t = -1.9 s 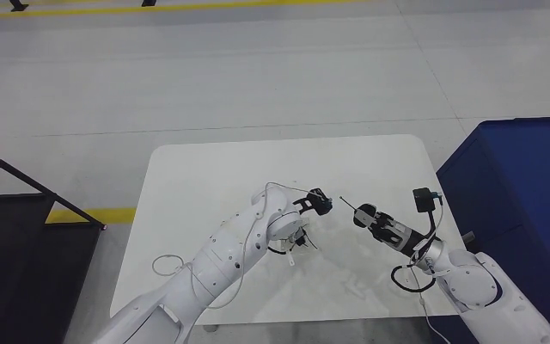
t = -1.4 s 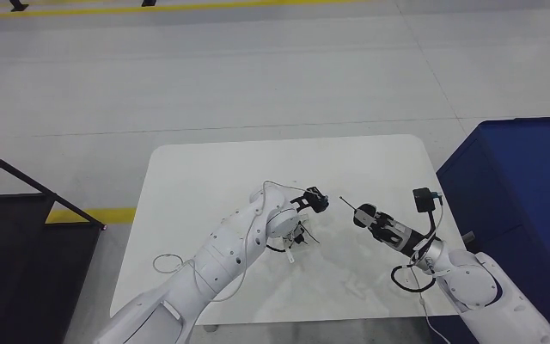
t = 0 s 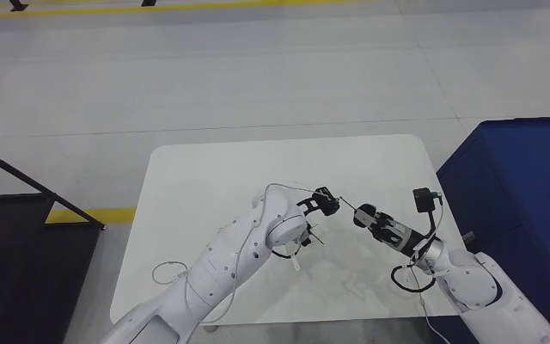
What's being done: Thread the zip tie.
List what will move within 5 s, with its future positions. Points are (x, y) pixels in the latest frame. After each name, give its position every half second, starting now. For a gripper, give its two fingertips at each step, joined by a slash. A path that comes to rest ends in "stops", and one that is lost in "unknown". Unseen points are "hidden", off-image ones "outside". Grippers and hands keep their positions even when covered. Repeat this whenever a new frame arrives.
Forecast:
black zip tie: (310, 231) (308, 230) (320, 229) (315, 225) (313, 222) (314, 222) (318, 226) (321, 229) stops
black zip tie: (356, 210) (356, 210) (357, 207) (372, 202) (378, 202) (370, 207) (361, 210) (353, 212) stops
robot's left gripper: (305, 234)/(305, 234) (306, 230)/(306, 230) (319, 228)/(319, 229) (314, 221)/(314, 222) (314, 223)/(314, 223) (313, 213)/(313, 213) (324, 225)/(325, 226) (323, 217)/(323, 217) stops
robot's right gripper: (353, 211)/(353, 211) (353, 211)/(353, 211) (354, 209)/(354, 209) (378, 202)/(379, 201) (378, 201)/(378, 201) (370, 208)/(370, 208) (357, 206)/(357, 206) (350, 214)/(351, 214) stops

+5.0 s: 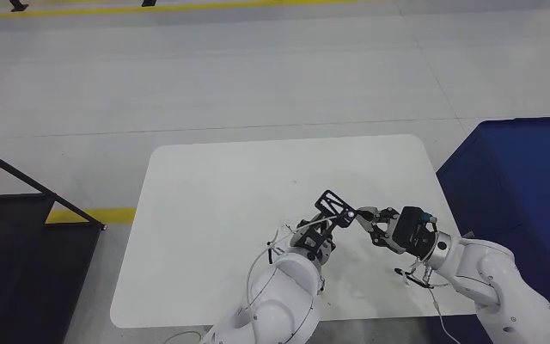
black zip tie: (325, 231) (324, 230) (322, 229) (319, 228) (316, 227) (316, 227) (314, 226) (320, 228) (332, 232) (345, 236) (350, 237)
black zip tie: (354, 212) (354, 212) (353, 212) (349, 212) (347, 213) (346, 213) (346, 213) (354, 215) (367, 219) (380, 222) (389, 222)
robot's left gripper: (325, 220)/(325, 220) (321, 218)/(321, 218) (321, 219)/(321, 220) (320, 218)/(321, 219) (316, 218)/(317, 218) (316, 219)/(317, 219) (313, 221)/(314, 222) (301, 240)/(302, 241) (350, 285)/(350, 285) (351, 238)/(350, 238) (354, 237)/(353, 236)
robot's right gripper: (351, 214)/(352, 214) (351, 214)/(352, 214) (351, 214)/(351, 213) (346, 216)/(346, 215) (346, 215)/(346, 214) (345, 216)/(345, 216) (345, 216)/(345, 216) (368, 200)/(368, 200) (381, 207)/(381, 206) (379, 226)/(379, 225) (386, 225)/(386, 224)

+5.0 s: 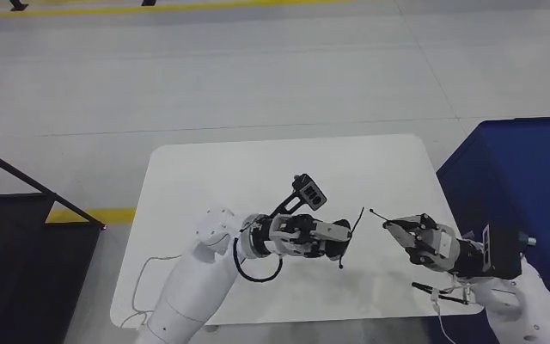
black zip tie: (350, 237) (353, 243) (357, 237) (354, 228) (351, 219) (350, 223) (350, 229) (346, 233) (345, 236) (352, 233) (358, 222)
black zip tie: (389, 222) (390, 222) (390, 222) (385, 221) (381, 221) (376, 223) (372, 226) (365, 229) stops
robot's left gripper: (354, 237)/(353, 236) (357, 242)/(356, 242) (361, 238)/(361, 237) (361, 231)/(360, 231) (357, 219)/(357, 218) (355, 222)/(355, 221) (356, 229)/(349, 216) (344, 233)/(302, 175) (337, 220)/(291, 165) (315, 211)/(287, 173) (315, 210)/(291, 174)
robot's right gripper: (386, 225)/(386, 224) (387, 224)/(387, 223) (387, 224)/(387, 223) (387, 224)/(387, 223) (375, 226)/(375, 225) (379, 230)/(379, 229) (371, 231)/(371, 230) (359, 234)/(359, 233) stops

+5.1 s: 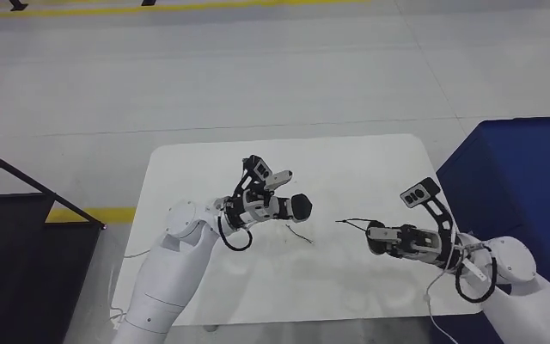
black zip tie: (359, 220) (369, 203) (350, 200) (348, 197) (345, 200) (341, 201) (353, 193) (351, 201) (336, 238) (325, 258) (311, 233)
black zip tie: (364, 230) (376, 222) (358, 219) (356, 217) (356, 216) (366, 207) (377, 202) (377, 205) (364, 229) (347, 244) (320, 224)
robot's left gripper: (312, 207)/(289, 172) (312, 216)/(293, 178) (334, 226)/(310, 178) (337, 215)/(331, 203) (334, 208)/(334, 208) (333, 208)/(333, 208) (334, 211)/(334, 210) (307, 200)/(274, 155) (294, 195)/(253, 151) stops
robot's right gripper: (366, 233)/(366, 233) (378, 224)/(378, 224) (360, 221)/(360, 221) (357, 217)/(356, 218) (355, 219)/(355, 220) (376, 206)/(375, 207) (390, 207)/(389, 207) (390, 211)/(389, 211) (376, 235)/(376, 235) (357, 234)/(357, 235) (320, 224)/(320, 224)

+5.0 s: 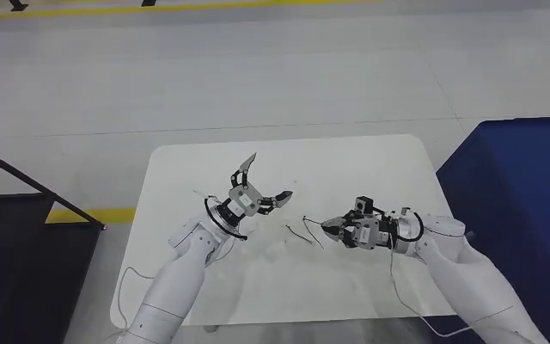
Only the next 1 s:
black zip tie: (320, 224) (306, 218) (306, 224)
robot's right gripper: (320, 224)/(320, 224) (306, 202)/(303, 222) (409, 171)/(370, 201)

